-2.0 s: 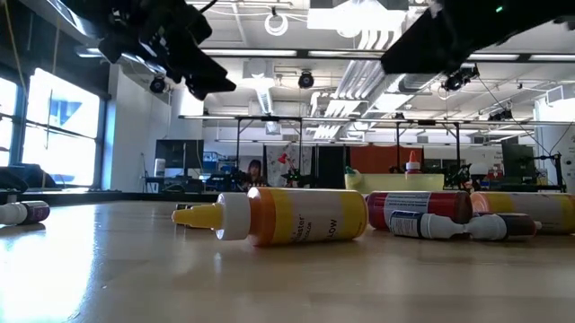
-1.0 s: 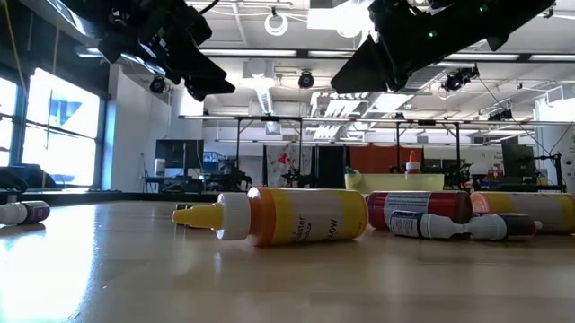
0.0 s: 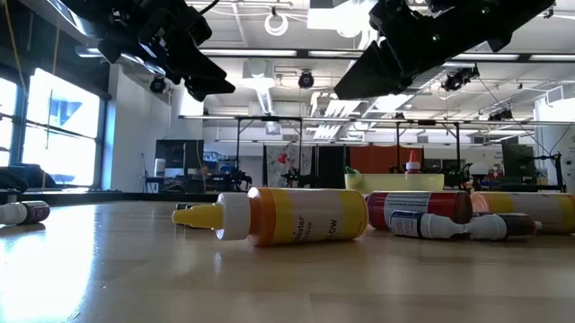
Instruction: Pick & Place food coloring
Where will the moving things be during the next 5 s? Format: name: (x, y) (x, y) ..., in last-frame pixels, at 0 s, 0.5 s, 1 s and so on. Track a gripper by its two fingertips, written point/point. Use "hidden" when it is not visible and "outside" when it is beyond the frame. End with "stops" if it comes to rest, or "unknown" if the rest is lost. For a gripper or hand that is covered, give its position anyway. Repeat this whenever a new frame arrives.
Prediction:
green food coloring bottle: (364, 186) (364, 186) (364, 186) (364, 186) (364, 186) (364, 178) (363, 160) (363, 141) (376, 144) (399, 161) (412, 171)
robot's right gripper: (336, 91)/(338, 96) (340, 113)/(343, 111) (352, 152)/(350, 147) (359, 161)/(351, 156) (363, 169)/(353, 164) (361, 182)/(351, 177) (358, 181)/(353, 178) (355, 136)/(353, 136) (375, 137)/(374, 140) (399, 152)/(400, 153) (417, 162)/(421, 164)

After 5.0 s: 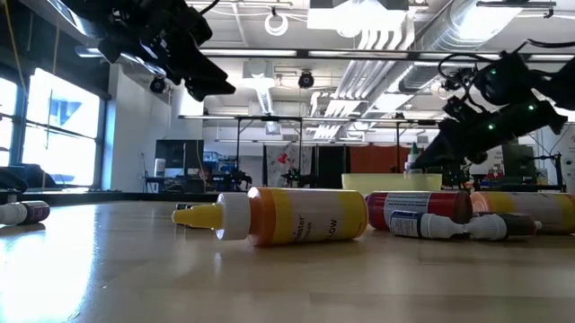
yellow food coloring bottle: (532, 213) (532, 213) (532, 213) (532, 213) (532, 213) (532, 213) (532, 213) (531, 209) (504, 179) (431, 116) (413, 94)
small dark bottle with white cap: (496, 227) (496, 227) (496, 227) (496, 227) (496, 227) (496, 227) (496, 227) (501, 228) (528, 233) (556, 240) (569, 247)
robot's left gripper: (235, 90)/(227, 78) (235, 95)/(231, 85) (235, 95)/(231, 84) (235, 95)/(232, 83) (235, 99)/(233, 88) stops
robot's right gripper: (417, 162)/(421, 164) (422, 166)/(427, 168) (416, 164)/(423, 168) (407, 156)/(415, 153) (391, 79)/(390, 85) (525, 104)/(493, 126) outside/(544, 197) outside/(558, 227) (560, 189)/(530, 192) (455, 101)/(443, 99) (444, 103)/(439, 103)

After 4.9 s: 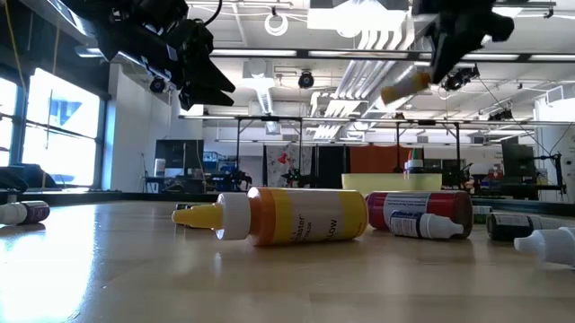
yellow food coloring bottle: (411, 85) (422, 130) (432, 167) (434, 171) (421, 179) stops
small dark bottle with white cap: (571, 248) (561, 243) (554, 240) (557, 240) stops
robot's left gripper: (234, 102)/(235, 89) (234, 102)/(235, 89) (234, 102)/(235, 89) (234, 102)/(235, 89) (234, 102)/(235, 89) (231, 107)/(235, 97) (246, 107)/(248, 102) (283, 102)/(283, 102) (287, 100)/(287, 100) (294, 89)/(292, 84) (316, 119)/(310, 115)
robot's right gripper: (436, 87)/(431, 85) (446, 137)/(439, 136) (457, 151)/(447, 150) (455, 154)/(443, 153) (456, 152)/(444, 151) (451, 121)/(444, 119) (381, 80)/(381, 80) (402, 123)/(402, 123) (392, 97)/(392, 97) (382, 123)/(377, 127) (372, 94)/(371, 96)

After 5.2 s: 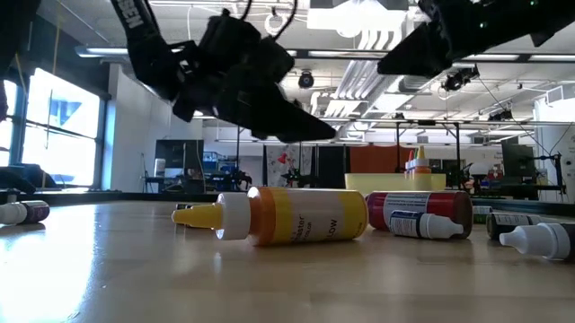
red food coloring bottle: (411, 211) (411, 211) (411, 211) (412, 211) (412, 211) (413, 211) (415, 209) (415, 210) (416, 210) (417, 209) (421, 203)
robot's left gripper: (335, 135)/(328, 131) (367, 176)/(356, 170) (363, 195)/(352, 193) (358, 216)/(348, 217) (366, 209)/(356, 209) (365, 206)/(356, 206) (370, 162)/(366, 160) (350, 137)/(349, 137) (387, 169)/(380, 168) (383, 209)/(376, 209) (382, 212)/(374, 212)
robot's right gripper: (378, 66)/(377, 70) (388, 68)/(387, 73) (388, 67)/(387, 72) (388, 68)/(387, 73) (388, 68)/(387, 73) (388, 68)/(387, 73) (393, 78)/(391, 82) (399, 87)/(396, 90) stops

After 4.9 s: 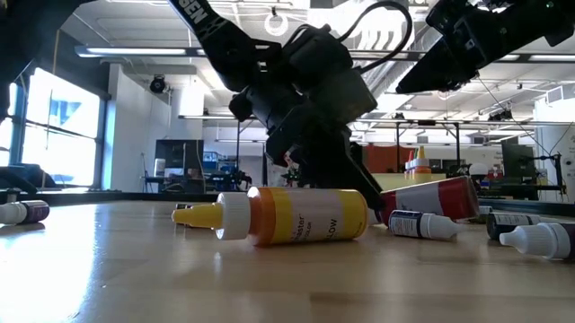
red food coloring bottle: (420, 202) (421, 205) (424, 211) (427, 207) (431, 204) (431, 205) (430, 208) (429, 210) (434, 211) (438, 210) (433, 199)
robot's left gripper: (382, 211)/(374, 212) (384, 207)/(377, 207) (382, 206)/(375, 205) (384, 204)/(377, 205) (386, 204)/(382, 204) (385, 199)/(383, 200) (383, 202)/(380, 202) (382, 206)/(374, 208) (388, 222)/(380, 225) (393, 217)/(385, 221) (395, 214)/(391, 216)

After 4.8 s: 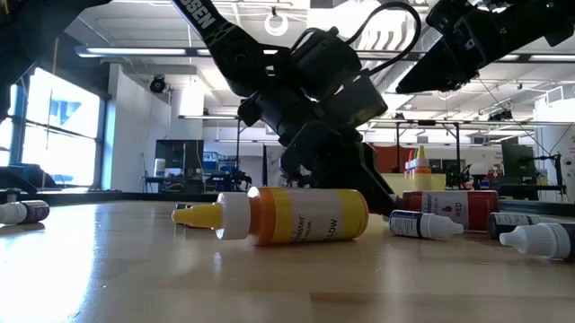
red food coloring bottle: (440, 210) (422, 182) (404, 154) (387, 131) (377, 124) (365, 123) (353, 150) (350, 169) stops
robot's left gripper: (395, 214)/(391, 216) (383, 176)/(380, 180) (360, 135)/(359, 143) (370, 113)/(369, 120) (353, 124)/(352, 131) (349, 110)/(345, 118) (342, 141)/(336, 149) (343, 156)/(336, 164) stops
robot's right gripper: (399, 86)/(396, 90) (399, 86)/(396, 90) (400, 94)/(396, 99) (396, 117)/(392, 118) (401, 53)/(397, 59) (419, 16)/(414, 25) (420, 21)/(414, 30) (421, 23)/(415, 32) (421, 24)/(415, 32) (407, 50)/(406, 56) (367, 113)/(369, 113)

